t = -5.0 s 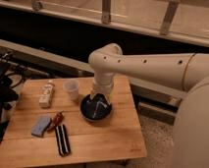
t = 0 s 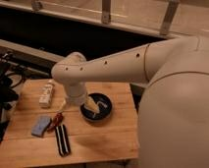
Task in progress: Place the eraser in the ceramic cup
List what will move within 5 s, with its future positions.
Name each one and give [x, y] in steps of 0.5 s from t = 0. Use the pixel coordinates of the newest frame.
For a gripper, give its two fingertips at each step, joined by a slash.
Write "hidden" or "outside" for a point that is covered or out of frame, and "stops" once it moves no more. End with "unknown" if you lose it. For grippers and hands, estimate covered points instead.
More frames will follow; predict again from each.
robot's right gripper: [65, 112]/[97, 112] [63, 115]/[94, 113] [61, 116]/[93, 114] [59, 119]/[91, 116] [53, 124]/[85, 121] [48, 130]/[82, 127] [47, 133]/[81, 129] [47, 132]/[80, 127] [38, 137]/[71, 127] [40, 139]/[72, 130] [39, 139]/[71, 130]

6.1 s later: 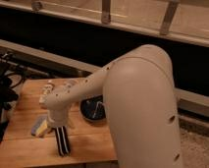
black and white striped eraser: [63, 140] [62, 137] [61, 135] [60, 132] [59, 129] [58, 126] [57, 124] [56, 121] [56, 118] [56, 112] [56, 107]
robot's right gripper: [40, 136]/[71, 128] [42, 140]/[71, 131] [43, 146]/[69, 138] [52, 142]/[63, 138] [54, 142]/[56, 141] [56, 133]/[57, 133] [53, 126]/[55, 126] [53, 122]/[54, 121] [52, 116]/[54, 116] [50, 114]/[52, 113] [52, 107]/[54, 107]

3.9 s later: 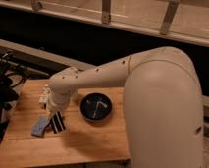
black and white striped eraser: [56, 119] [56, 114] [56, 108] [56, 103] [57, 98] [57, 93] [57, 88] [57, 83] [58, 78] [58, 72] [58, 69]
robot's right gripper: [53, 117]/[55, 117] [50, 113]/[52, 113] [52, 111]/[54, 110] [55, 91]/[57, 91] [50, 80]/[52, 80] [53, 78]/[54, 78] [54, 72]/[56, 72] [54, 63]/[56, 63] [58, 66]/[60, 66] [60, 69]/[61, 68] [61, 70]/[62, 70]

